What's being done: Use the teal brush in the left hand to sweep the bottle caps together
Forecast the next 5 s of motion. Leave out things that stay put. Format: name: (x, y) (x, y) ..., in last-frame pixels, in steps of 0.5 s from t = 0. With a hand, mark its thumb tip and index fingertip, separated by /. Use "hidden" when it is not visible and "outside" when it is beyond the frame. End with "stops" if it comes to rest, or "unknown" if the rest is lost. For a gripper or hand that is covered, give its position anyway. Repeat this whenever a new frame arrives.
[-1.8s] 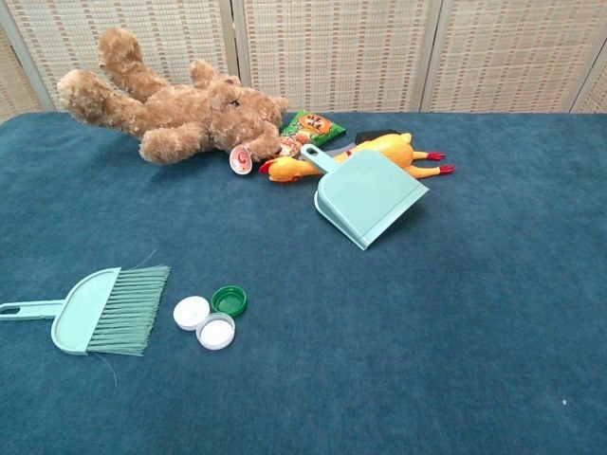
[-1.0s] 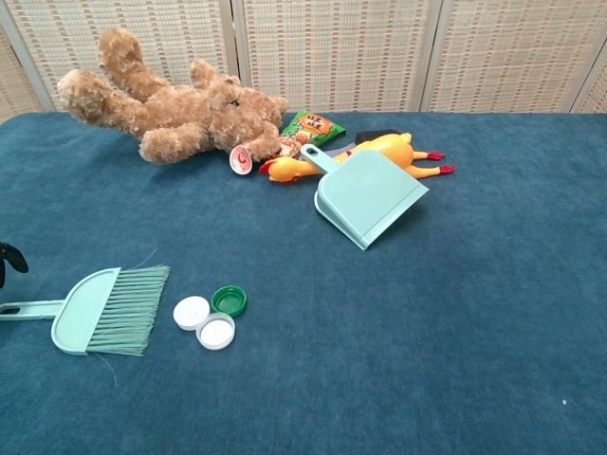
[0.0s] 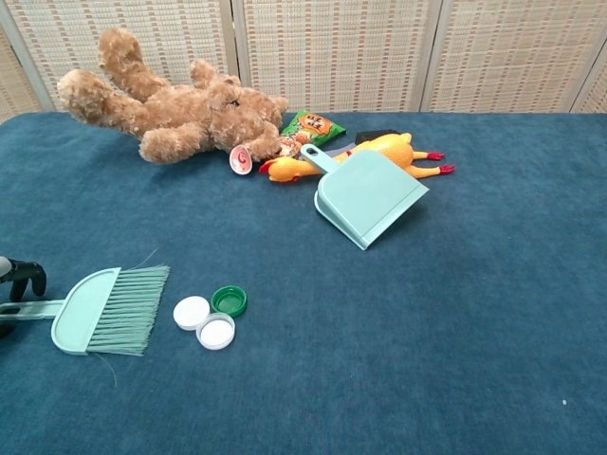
teal hand brush: (99, 310) (99, 309) (102, 301) (102, 280) (134, 263) (194, 282) (208, 309) (171, 295) (133, 276) (95, 247) (60, 215)
solid white bottle cap: (192, 313) (192, 313) (192, 313) (192, 313) (192, 313) hidden hidden hidden hidden hidden (112, 236)
green bottle cap: (230, 301) (230, 301) (230, 301) (230, 301) (230, 301) hidden hidden hidden (197, 266) stops
translucent white bottle cap: (215, 331) (215, 331) (215, 331) (215, 331) (215, 331) hidden hidden (206, 319) (193, 335) (186, 348) (187, 350)
five-fingered robot hand: (10, 326)/(39, 293) (15, 321)/(31, 300) (20, 314)/(34, 293) (16, 283)/(31, 263) (39, 238)/(59, 220) (103, 242)/(121, 226) (136, 264)/(153, 249) (105, 258)/(122, 243) (70, 245)/(87, 230) (33, 218)/(50, 203) (5, 186)/(17, 171)

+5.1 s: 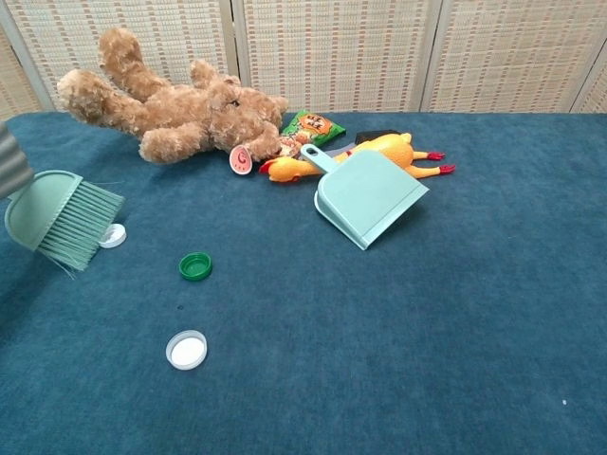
teal hand brush: (53, 209) (136, 186) (190, 232) (179, 242) (149, 226) (114, 217) (82, 202) (87, 195) (123, 226) (146, 282) (151, 319)
green bottle cap: (195, 266) (195, 266) hidden hidden hidden (151, 236) (134, 231) hidden hidden hidden hidden
five-fingered robot hand: (0, 180)/(10, 165) (61, 160)/(78, 144) (123, 201)/(140, 186) (120, 207)/(137, 192) (93, 190)/(110, 176) (61, 184)/(78, 170) (30, 171)/(47, 157) (30, 162)/(48, 146) (60, 184)/(79, 167) (84, 235)/(105, 218) (95, 271)/(117, 253)

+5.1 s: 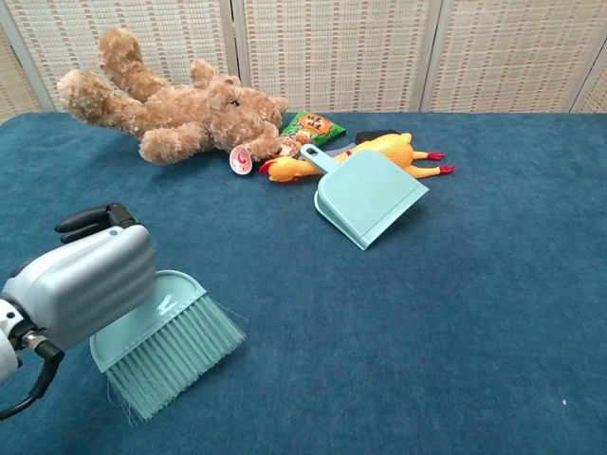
teal hand brush: (152, 325) (137, 312) (126, 293) (127, 262) (156, 260) (197, 294) (214, 306) (197, 289) (172, 265) (168, 249) (165, 228)
translucent white bottle cap: hidden (183, 341) (185, 342) (189, 343) (192, 342) hidden hidden hidden (181, 330) (177, 309) (190, 327)
five-fingered robot hand: (97, 277)/(119, 260) (94, 268)/(115, 253) (86, 251)/(107, 235) (81, 222)/(101, 206) (100, 216)/(120, 199) (142, 247)/(163, 230) (166, 261)/(187, 244) (155, 247)/(175, 232) (128, 227)/(148, 211) (122, 210)/(142, 195) (116, 191)/(136, 175)

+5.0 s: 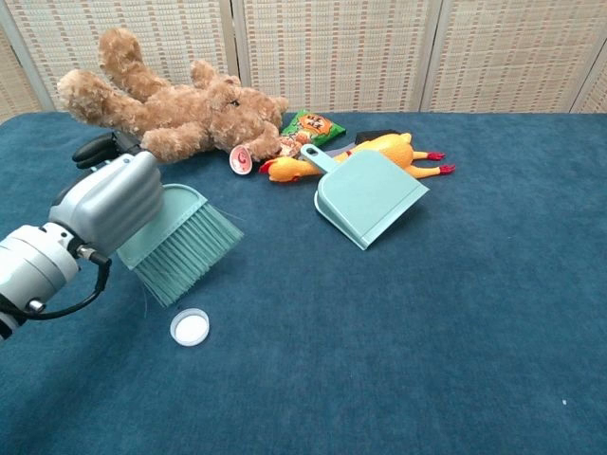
teal hand brush: (165, 228) (197, 224) (206, 299) (176, 295) (149, 275) (129, 256) (107, 225) (84, 192) (85, 190) (95, 242) (119, 281)
solid white bottle cap: hidden hidden (97, 224) (97, 224) (97, 224) hidden hidden hidden hidden hidden (82, 217)
green bottle cap: hidden hidden hidden (125, 227) hidden hidden hidden hidden (125, 215) hidden (125, 215)
translucent white bottle cap: (190, 327) (190, 327) hidden hidden hidden hidden hidden hidden hidden hidden (99, 227)
five-fingered robot hand: (116, 191)/(136, 175) (138, 183)/(159, 166) (151, 252)/(173, 235) (135, 256)/(155, 241) (108, 238)/(128, 223) (86, 222)/(105, 207) (64, 193)/(83, 178) (40, 163)/(57, 147) (29, 164)/(47, 148) (17, 228)/(35, 212) (40, 284)/(97, 242)

